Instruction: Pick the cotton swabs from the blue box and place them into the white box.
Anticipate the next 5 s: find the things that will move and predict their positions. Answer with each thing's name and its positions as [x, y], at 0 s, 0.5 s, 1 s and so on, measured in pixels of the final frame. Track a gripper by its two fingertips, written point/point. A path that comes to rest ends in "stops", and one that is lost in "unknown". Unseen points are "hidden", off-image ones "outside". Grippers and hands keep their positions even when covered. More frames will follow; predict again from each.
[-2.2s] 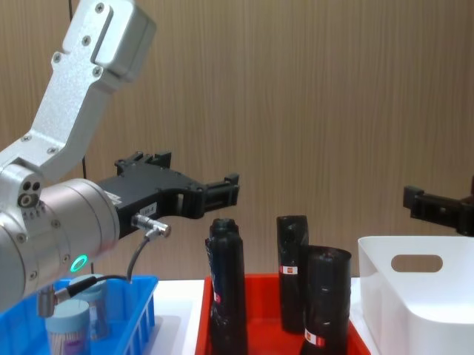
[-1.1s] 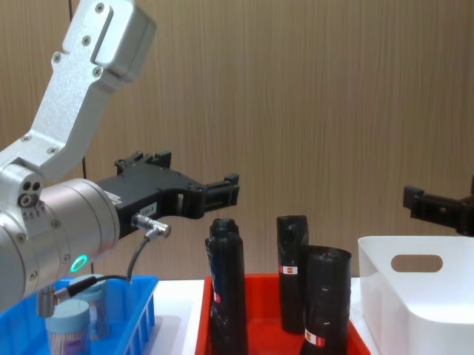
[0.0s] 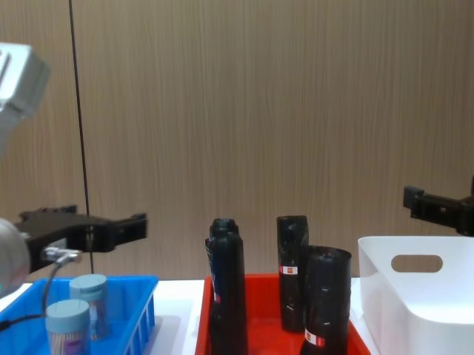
cotton swab jar with blue lid: [70, 335] [70, 335] [70, 335] [70, 335] [70, 335] [70, 335] [73, 334] [76, 314] [79, 288] [98, 261] [137, 248]
left gripper: [72, 214]/[141, 225] [21, 254]/[93, 257] [25, 273]/[91, 276] [30, 292]/[90, 294] [44, 303]/[96, 305] [58, 309]/[106, 312] [64, 312]/[100, 318] [66, 293]/[100, 299] [66, 269]/[102, 275] [83, 242]/[121, 249] [121, 227]/[158, 237]

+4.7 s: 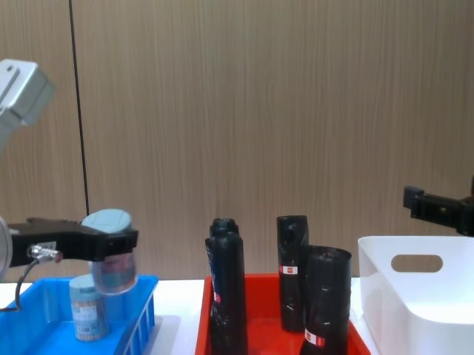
cotton swab jar with blue lid: [111, 251] [155, 246] [205, 257] [239, 262] [251, 263] [254, 264] stops
left gripper: [95, 231]/[133, 239] [138, 223]/[174, 235] [184, 231]/[221, 245] [218, 234]/[253, 250] [231, 234]/[263, 251] [234, 233]/[266, 251] stops
right gripper: [408, 197]/[473, 185] [408, 197]/[473, 185] [408, 197]/[473, 185] [408, 197]/[473, 185] [400, 198]/[464, 185] [385, 198]/[448, 184] [368, 204]/[427, 186] [340, 228]/[390, 203] [323, 258]/[367, 229] [305, 288]/[344, 255] [282, 295]/[319, 262]

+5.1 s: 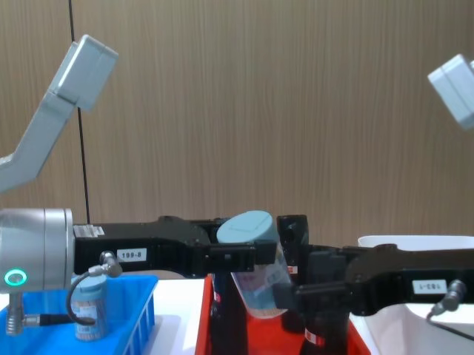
cotton swab jar with blue lid: [257, 264] [257, 264] [257, 264] [257, 264] [271, 263] hidden hidden hidden hidden hidden hidden
left gripper: [236, 233]/[269, 251] [236, 233]/[269, 251] [236, 233]/[269, 251] [236, 233]/[269, 251] [236, 232]/[271, 253] [234, 230]/[275, 256] [234, 230]/[275, 256] [234, 230]/[275, 256] [231, 227]/[274, 253] [223, 218]/[272, 244] [209, 204]/[265, 230]
right gripper: [278, 296]/[313, 263] [258, 301]/[297, 266] [246, 303]/[284, 269] [246, 299]/[278, 269] [250, 292]/[275, 270] [252, 289]/[284, 266] [264, 278]/[291, 255] [271, 268]/[299, 248] [286, 259]/[317, 238] [319, 238]/[366, 218] [366, 215]/[427, 198]

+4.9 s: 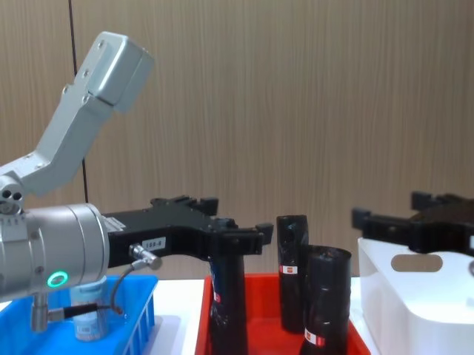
left gripper: [213, 207]/[267, 234] [196, 189]/[256, 217] [176, 169]/[241, 198] [171, 165]/[238, 193] [165, 160]/[234, 188] stops
right gripper: [356, 219]/[416, 201] [405, 198]/[471, 185] stops

